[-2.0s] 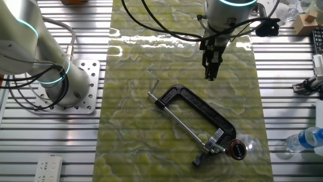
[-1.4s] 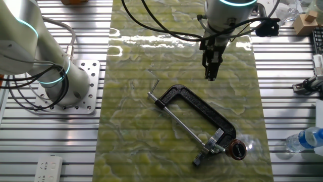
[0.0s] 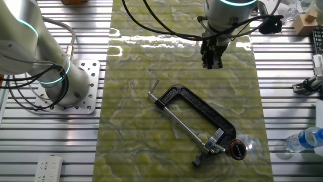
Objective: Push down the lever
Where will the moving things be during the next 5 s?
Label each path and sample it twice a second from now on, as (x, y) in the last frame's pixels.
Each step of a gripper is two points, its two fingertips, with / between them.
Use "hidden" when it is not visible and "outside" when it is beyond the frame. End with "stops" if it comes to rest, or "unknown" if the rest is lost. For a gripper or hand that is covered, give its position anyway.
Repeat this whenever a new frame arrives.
gripper: (205, 64)/(206, 68) (209, 74)/(209, 74) (215, 92)/(215, 92) (219, 111)/(219, 111) (218, 111)/(218, 111) (219, 109)/(219, 109) (219, 109)/(219, 109) (219, 110)/(219, 110) (224, 134)/(224, 134) (225, 145)/(225, 145) (226, 150)/(226, 150)

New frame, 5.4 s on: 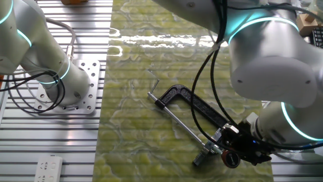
metal lever with brown wooden knob: (226, 156) (226, 156) (222, 161) (220, 163) (215, 167) (210, 171) (208, 173) (205, 176) (204, 176) stops
gripper: (226, 151)/(226, 151) (225, 151)/(225, 151) (222, 152)/(222, 152) (222, 153)/(222, 153) (218, 156)/(218, 156) (215, 158)/(215, 158) (212, 163)/(212, 163) (208, 165)/(208, 165) (208, 166)/(208, 166) stops

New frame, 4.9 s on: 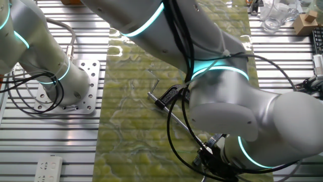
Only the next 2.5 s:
gripper: (206, 167)/(206, 167) (206, 167)/(206, 167) (206, 167)/(206, 167) (212, 165)/(212, 165) (216, 137)/(216, 137) (223, 106)/(223, 106)

